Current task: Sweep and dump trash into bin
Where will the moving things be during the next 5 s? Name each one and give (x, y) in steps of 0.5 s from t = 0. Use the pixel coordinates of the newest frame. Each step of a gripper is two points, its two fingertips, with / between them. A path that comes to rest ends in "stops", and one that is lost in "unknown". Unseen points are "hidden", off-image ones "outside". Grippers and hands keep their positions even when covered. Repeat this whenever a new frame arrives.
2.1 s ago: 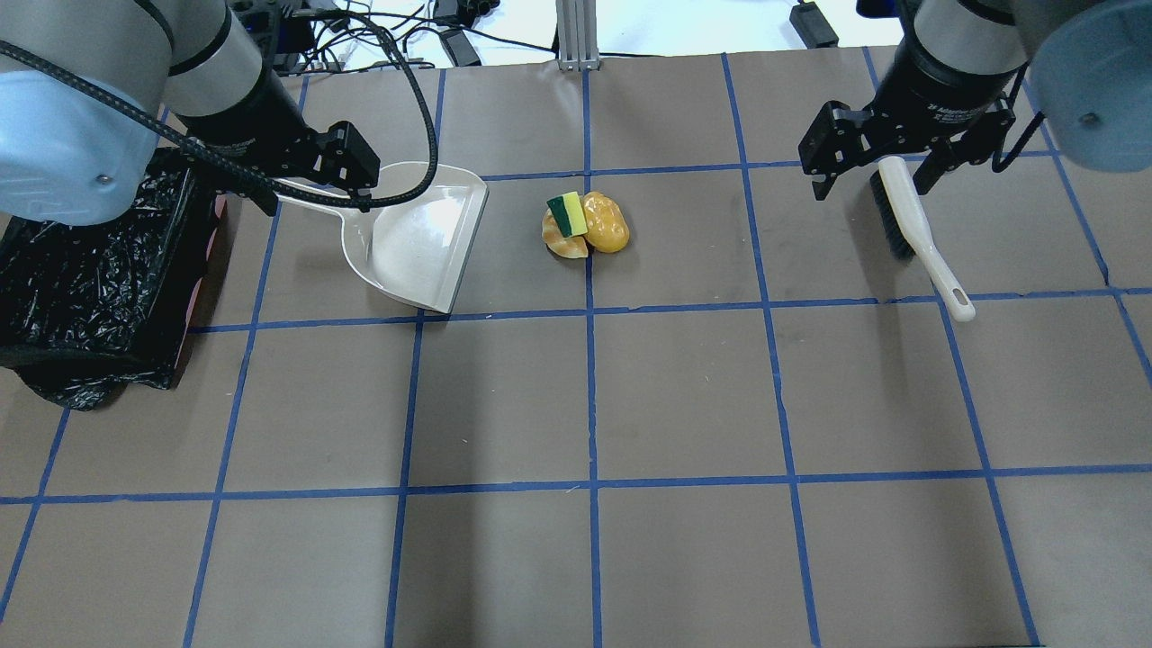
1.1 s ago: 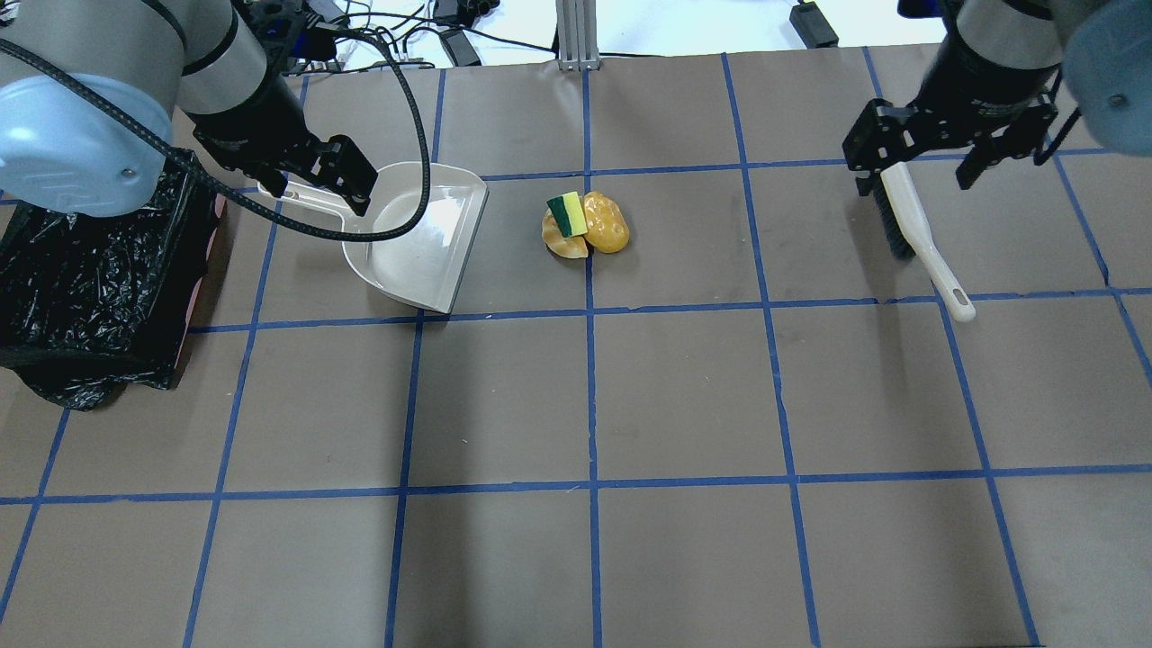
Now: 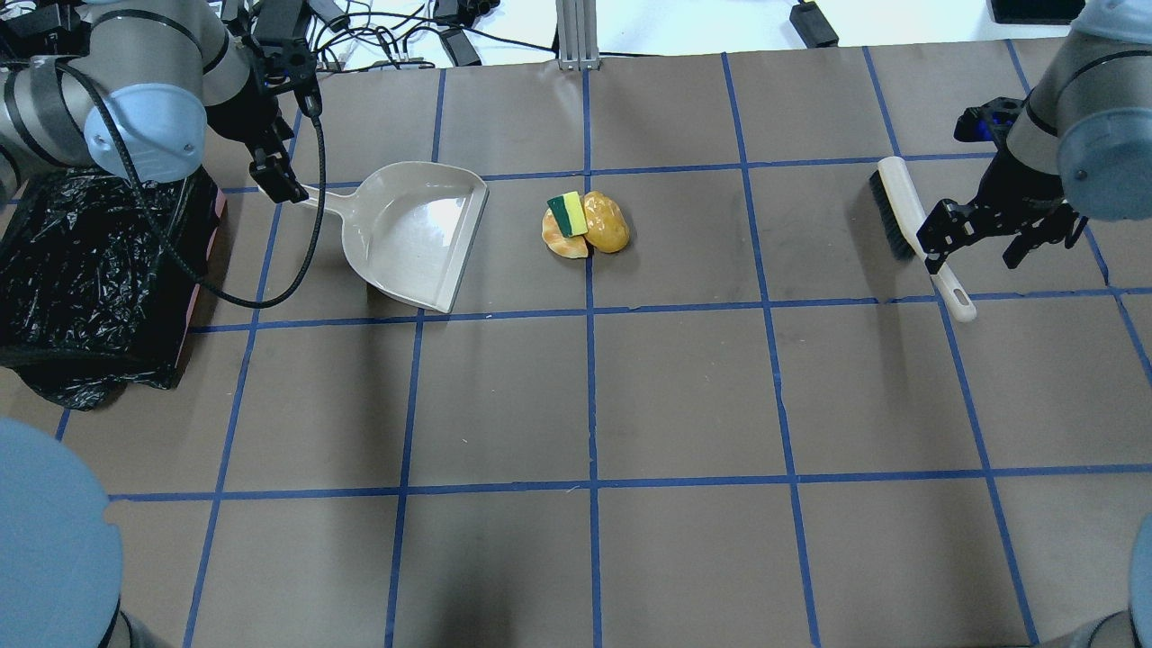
white dustpan: (403, 229) (403, 229) (403, 229) (403, 229) (403, 227) (401, 223) (408, 222) (416, 219) (424, 217) stops
white hand brush with black bristles: (916, 229) (916, 229) (916, 229) (916, 229) (913, 229) (904, 230) (905, 216) (847, 211) (779, 208) (708, 221) (652, 240)
robot's left gripper: (289, 143)/(302, 200) (289, 156)/(286, 212) (292, 171)/(284, 225) (296, 185)/(287, 236) (306, 191)/(297, 235) (307, 205)/(304, 224) (312, 203)/(308, 221) (331, 192)/(328, 210) (335, 195)/(332, 214) stops
robot's right gripper: (931, 270)/(1003, 265) (914, 300)/(977, 292) (911, 309)/(969, 301) (915, 307)/(966, 300) (920, 307)/(958, 301) (927, 305)/(946, 302) (928, 292)/(947, 290) (880, 280)/(900, 279) (780, 277)/(800, 278) (696, 295)/(716, 297) (637, 318)/(657, 321)

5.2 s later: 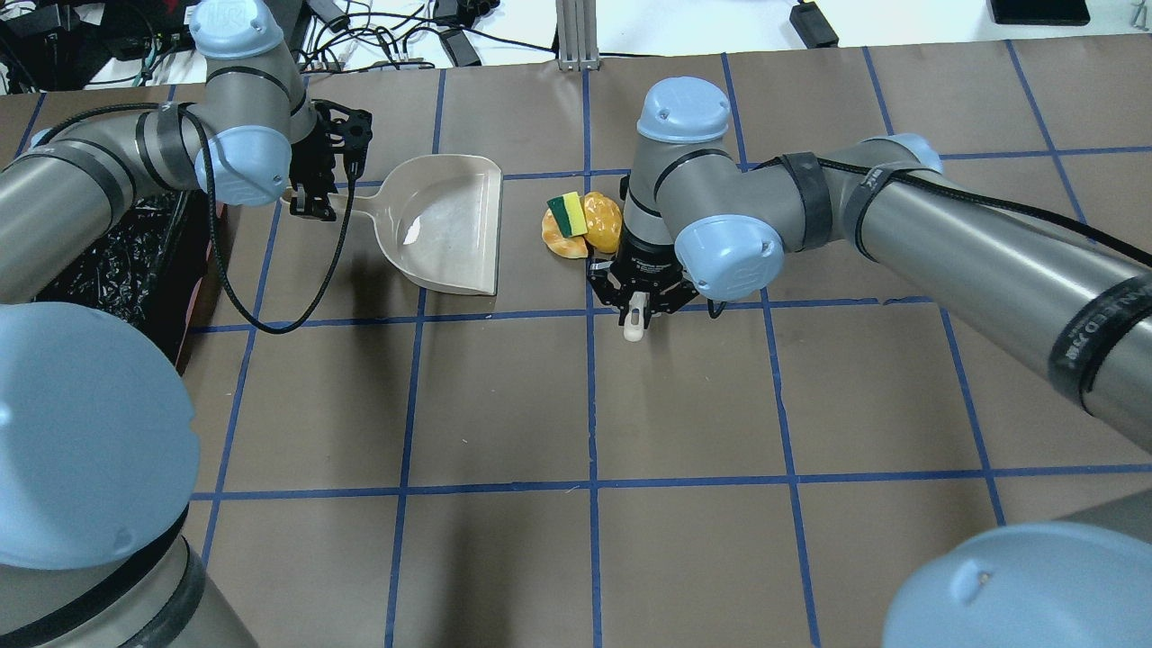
white dustpan: (428, 221) (428, 221) (428, 221) (428, 221) (428, 221) (428, 221) (428, 221) (428, 221) (424, 215) (392, 200) (310, 194)
white hand brush with black bristles: (634, 247) (596, 247) (545, 238) (510, 240) (480, 245) (454, 249) (445, 250) (475, 215) (590, 166) (752, 169) (856, 183)
yellow and green sponge: (567, 214) (547, 209) (512, 193) hidden hidden hidden hidden hidden (441, 168) (407, 153) (326, 144)
orange-yellow toy potato: (605, 221) (578, 216) hidden hidden hidden hidden hidden hidden (437, 209) (404, 195) (324, 189)
tan toy croissant: (562, 236) (541, 231) (504, 216) hidden hidden hidden hidden hidden (461, 176) (432, 165) (355, 157)
robot's left gripper: (334, 202)/(331, 220) (334, 203)/(331, 221) (335, 203)/(332, 221) (336, 202)/(333, 221) (336, 203)/(333, 221) (336, 203)/(333, 221) (337, 203)/(334, 221) (335, 202)/(332, 220) (332, 198)/(329, 217) (298, 190)/(296, 209) (220, 180)/(219, 200)
robot's right gripper: (624, 320)/(644, 323) (589, 319)/(608, 323) (536, 307)/(555, 311) (489, 302)/(508, 307) (446, 307)/(465, 314) (412, 316)/(430, 324) (391, 315)/(410, 324) (421, 287)/(441, 297) (570, 239)/(591, 247) (744, 252)/(766, 254) (892, 261)/(915, 262)

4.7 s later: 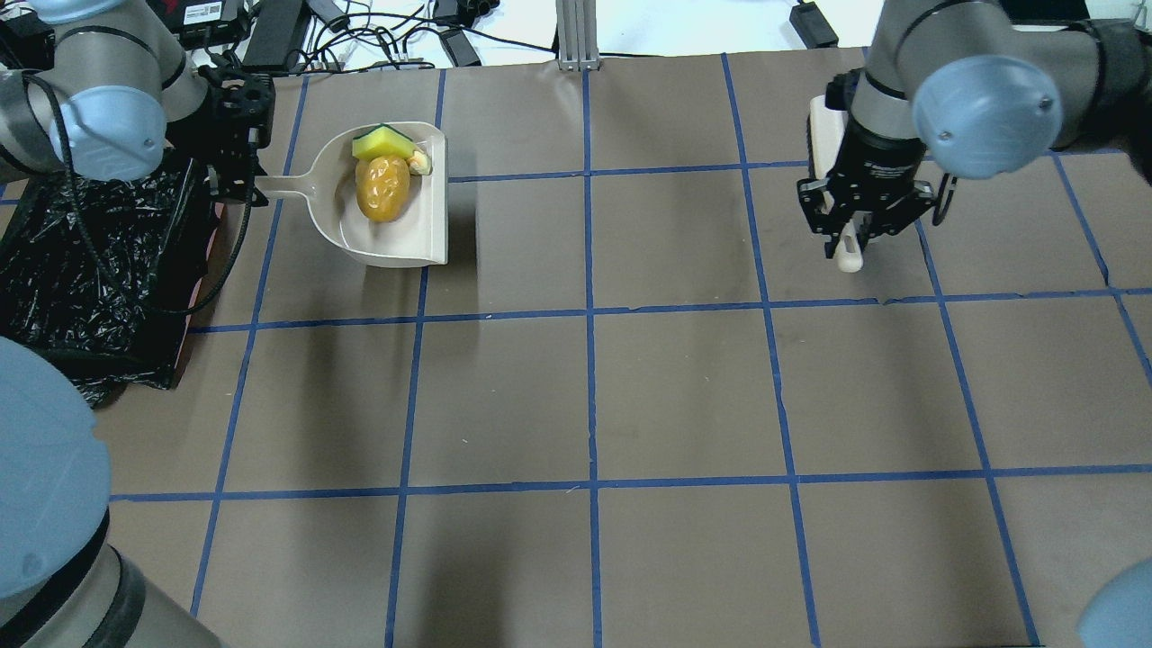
white dustpan: (369, 193) (254, 196) (138, 199) (62, 215) (16, 265) (0, 291) (4, 288) (7, 284) (11, 282) (11, 280) (9, 268)
white hand brush with black bristles: (833, 176) (877, 189) (920, 202) (927, 207) (929, 213) (925, 218) (922, 222) (920, 227) stops
yellow and green sponge: (383, 144) (271, 143) (158, 142) (77, 155) (34, 208) (15, 237) (13, 238) (11, 237) (24, 236) (37, 254) (30, 249)
orange-yellow toy potato: (382, 187) (269, 190) (157, 194) (72, 209) (22, 258) (2, 282) (1, 279) (1, 276) (37, 288) (122, 315) (122, 315)
tan toy croissant: (410, 157) (302, 157) (194, 158) (115, 173) (69, 224) (42, 257) (35, 259) (29, 261) (53, 253) (64, 264) (53, 262)
robot's left gripper: (266, 186)/(264, 206) (162, 176)/(161, 197) (17, 190)/(13, 213) outside outside outside outside outside outside outside outside
robot's right gripper: (827, 254)/(850, 255) (932, 278)/(955, 279) (946, 284)/(968, 283) (945, 283)/(966, 281) (945, 288)/(966, 287) (943, 292)/(963, 290) (943, 294)/(964, 292) (942, 293)/(966, 291) (933, 289)/(979, 285) (937, 255)/(1011, 251) (922, 216)/(999, 214)

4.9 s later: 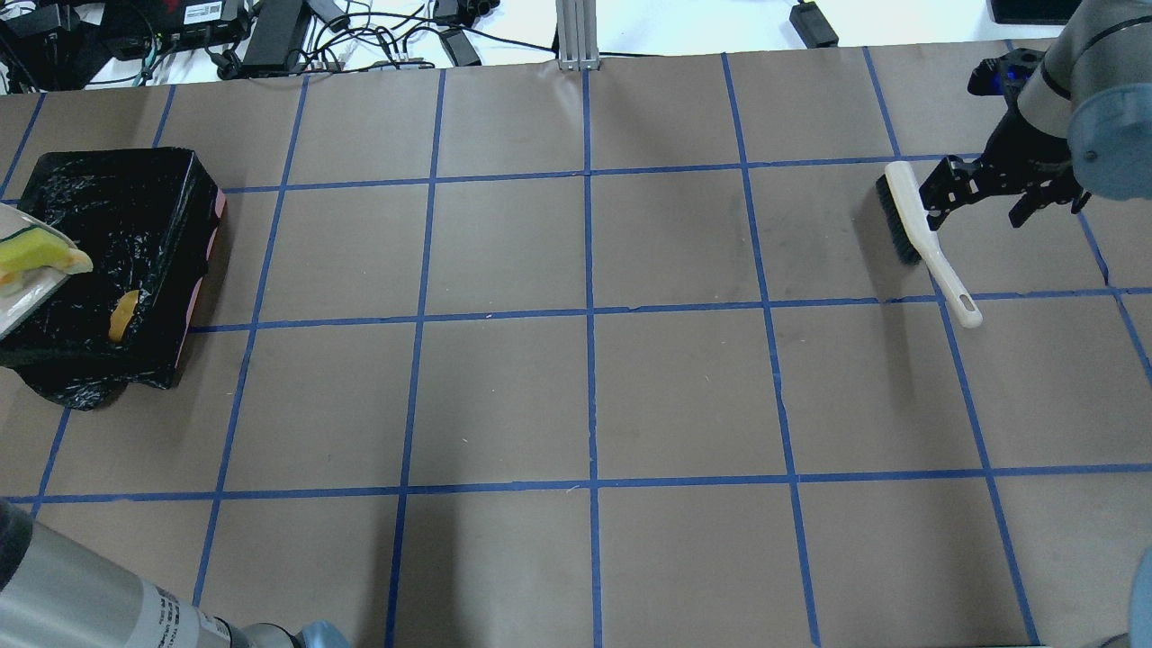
white dustpan: (9, 270) (7, 262) (8, 252) (13, 245) (32, 230) (111, 171) (279, 149) (361, 179) (402, 207) (407, 220) (406, 229)
yellow and green sponge: (31, 250) (27, 247) (79, 260) (144, 272) stops
tan toy croissant: (54, 263) (49, 261) (78, 251) (148, 221) (148, 221) hidden (148, 221) stops
robot's left gripper: outside outside outside outside outside outside (174, 120)/(168, 141) (279, 168)/(274, 187) (311, 190)/(307, 208) (309, 202)/(304, 220) (310, 206)/(305, 224)
robot's right gripper: (933, 225)/(1009, 223) (875, 202)/(956, 195) (817, 208)/(898, 191) (803, 213)/(885, 194) (807, 209)/(891, 189) (816, 215)/(904, 195) (814, 221)/(901, 201) stops

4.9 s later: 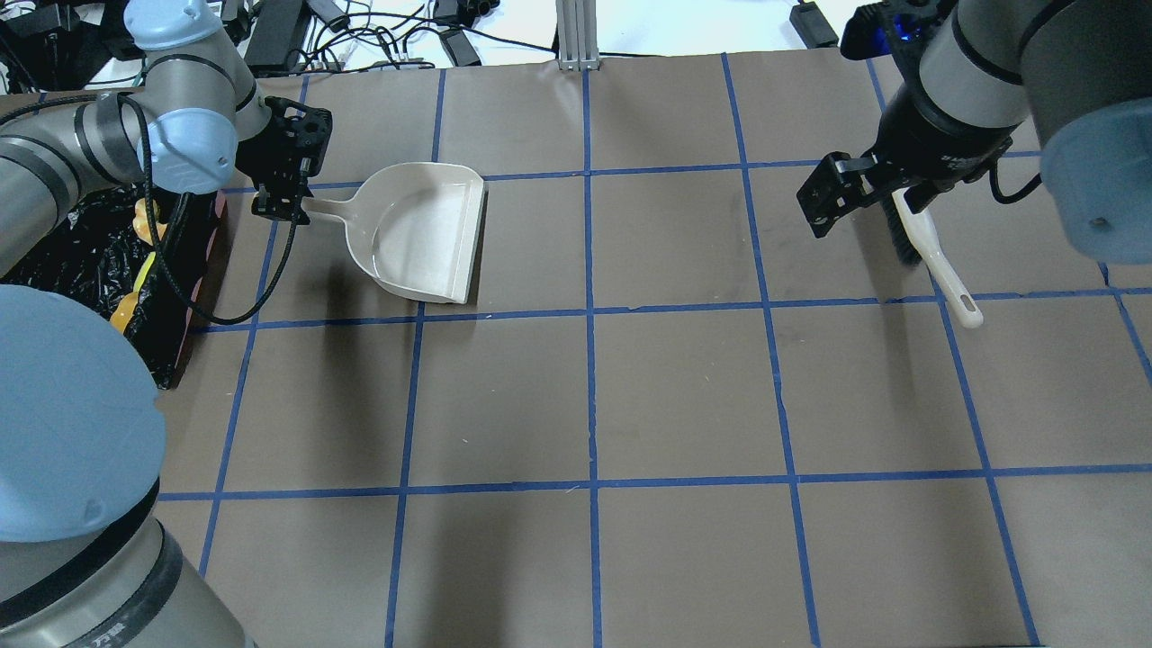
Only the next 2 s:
robot's left gripper: (310, 206)/(305, 224) (303, 179)/(293, 220) (262, 134)/(261, 185) (226, 110)/(257, 161) (240, 123)/(311, 153)

